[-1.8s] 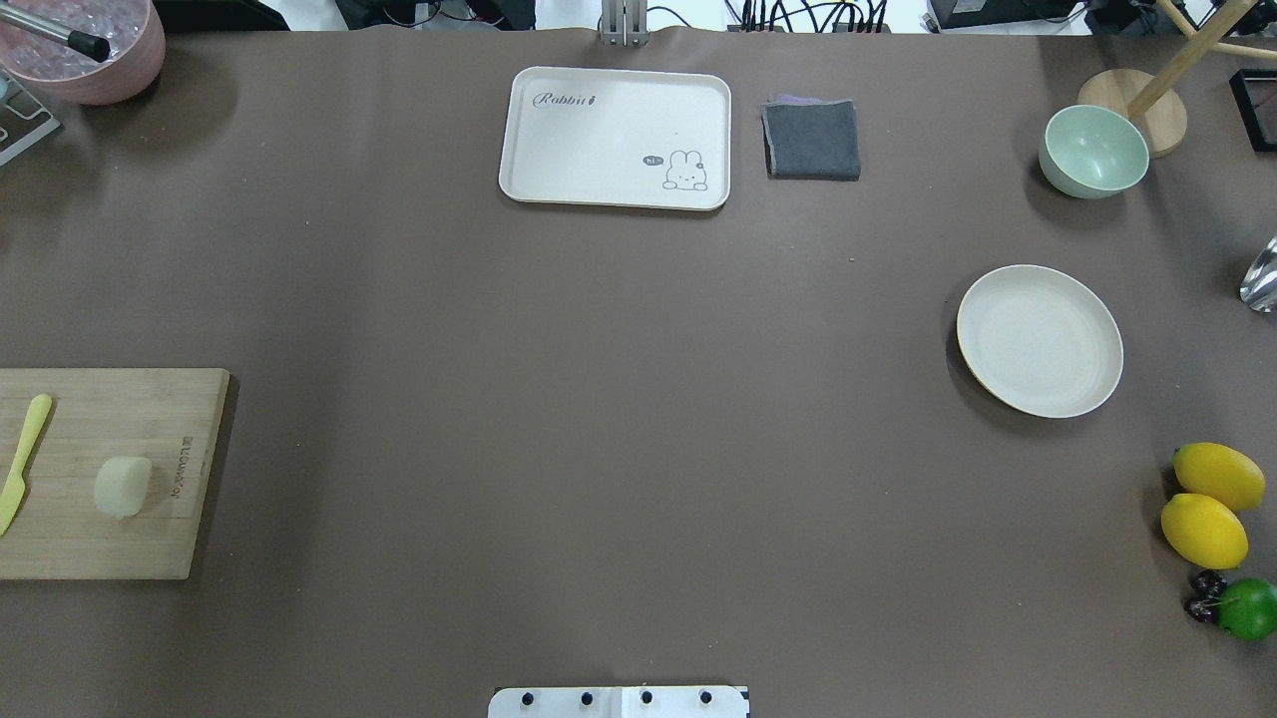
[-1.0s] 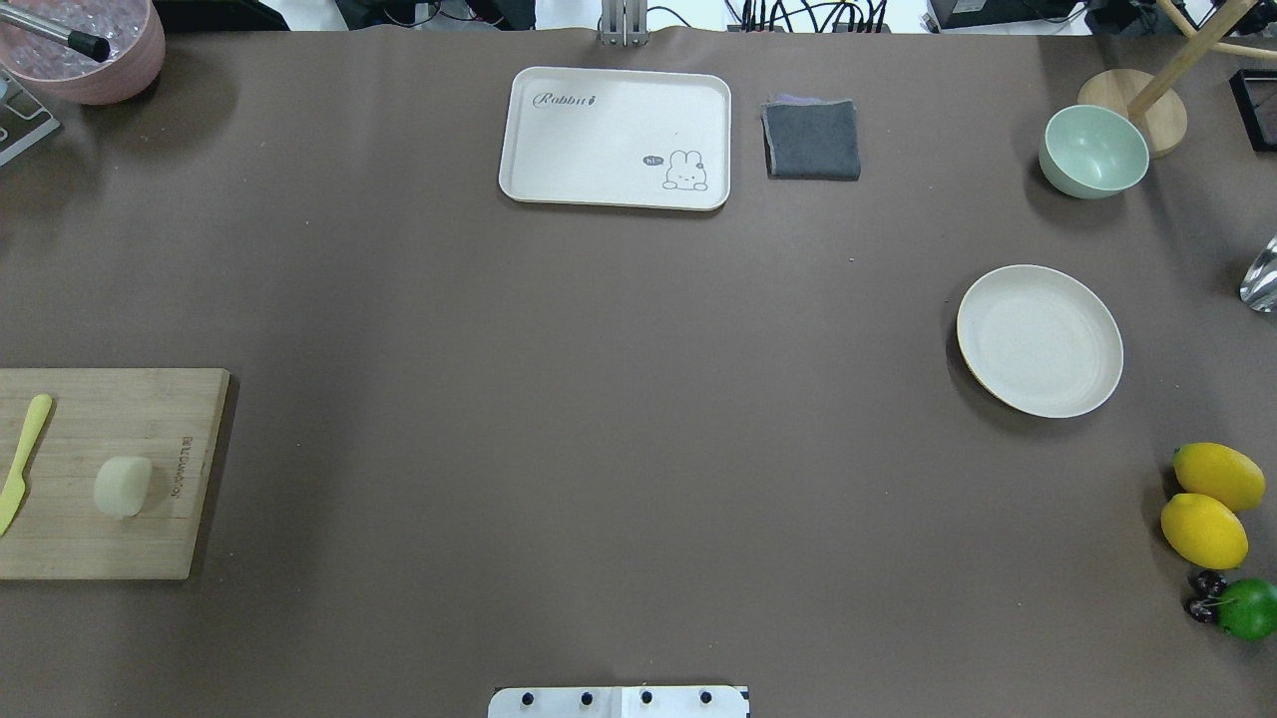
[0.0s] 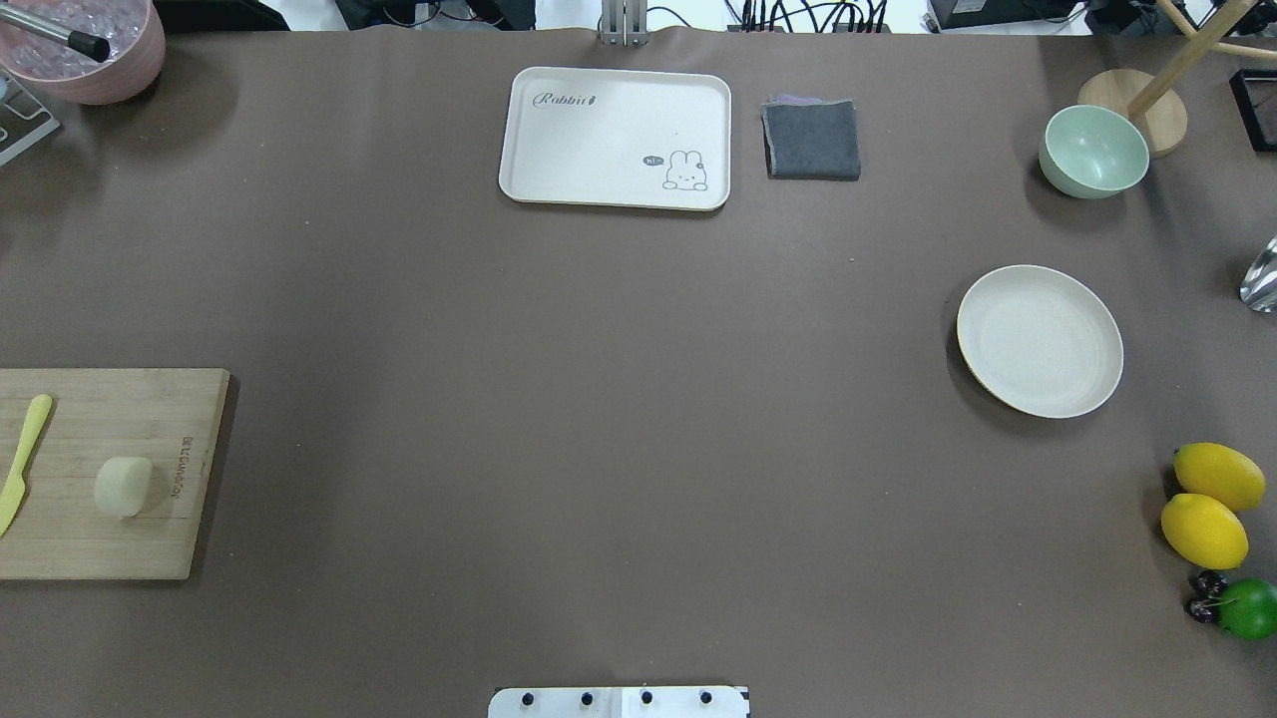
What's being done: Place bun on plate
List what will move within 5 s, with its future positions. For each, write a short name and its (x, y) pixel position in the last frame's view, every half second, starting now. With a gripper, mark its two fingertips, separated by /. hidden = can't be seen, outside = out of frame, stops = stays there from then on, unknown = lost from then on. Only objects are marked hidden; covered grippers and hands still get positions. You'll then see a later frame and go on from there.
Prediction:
round white plate: (1040, 341) (1040, 341) (1040, 341) (1040, 341) (1020, 337) (974, 328) (896, 322) (706, 330) (608, 373) (570, 401) (573, 403)
robot's right gripper: outside outside (1179, 325)/(1245, 334) (1104, 339)/(1155, 351) (1093, 356)/(1115, 361) (1075, 347)/(1078, 348) (975, 340)/(978, 342) (777, 354)/(780, 355) (658, 411)/(663, 413) (647, 384)/(694, 407) (744, 286)/(820, 319)

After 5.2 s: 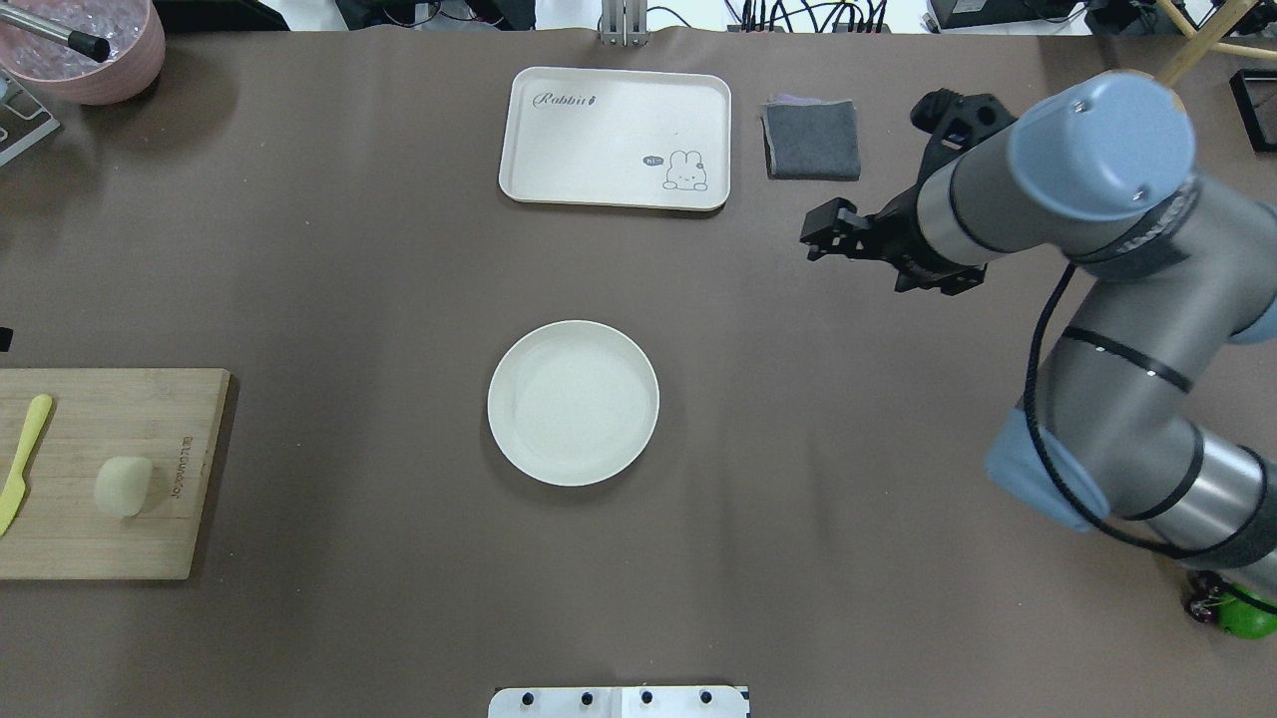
pale steamed bun: (124, 485) (124, 485) (124, 485) (124, 485) (180, 468) (309, 431) (437, 394) (544, 385) (573, 395) stops
robot's left gripper: outside/(6, 342) (9, 409)/(78, 421) (75, 453)/(145, 467) (98, 470)/(154, 483) (126, 474)/(149, 479) (208, 444)/(226, 448) (419, 375)/(437, 375) (539, 373)/(558, 372) (553, 382)/(591, 381) (494, 356)/(568, 352) (292, 279)/(377, 288)
robot's right gripper: (825, 249)/(905, 277) (1062, 204)/(1148, 215) (1197, 215)/outside (1216, 218)/outside (1219, 217)/outside (1228, 225)/outside outside outside outside outside outside

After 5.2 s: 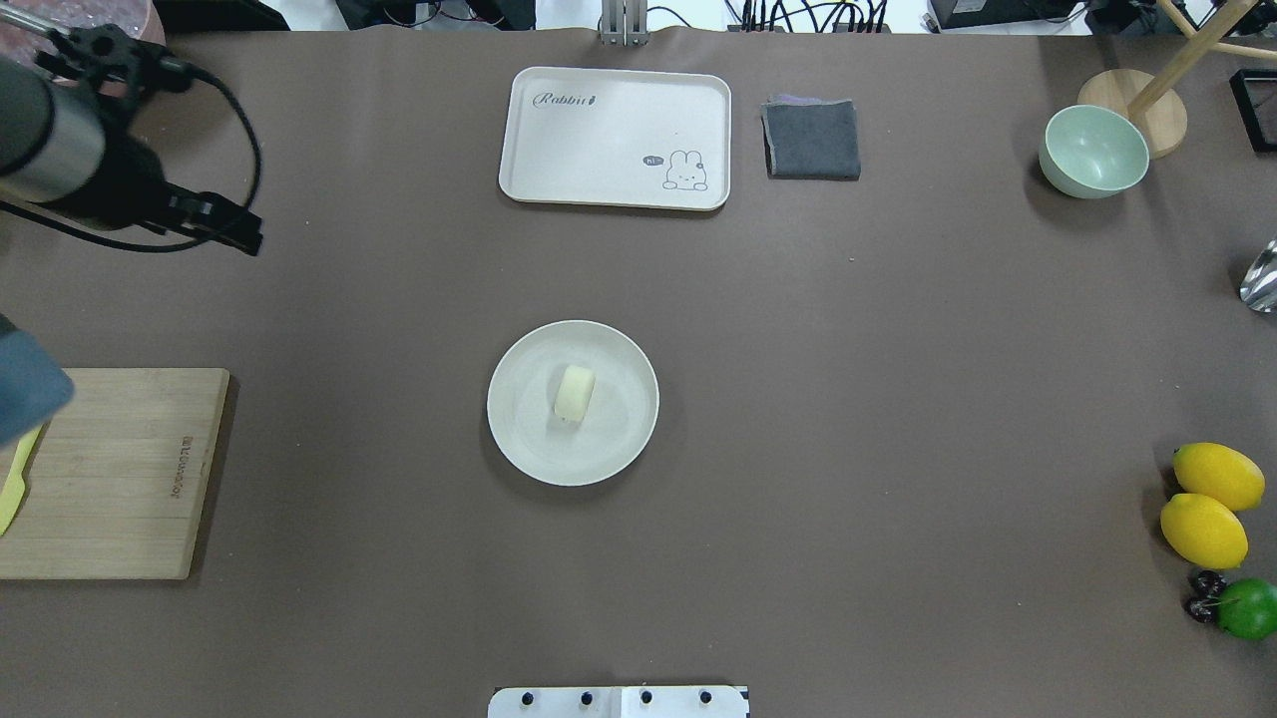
robot's left gripper: (164, 224)/(249, 244) outside outside outside outside outside stops

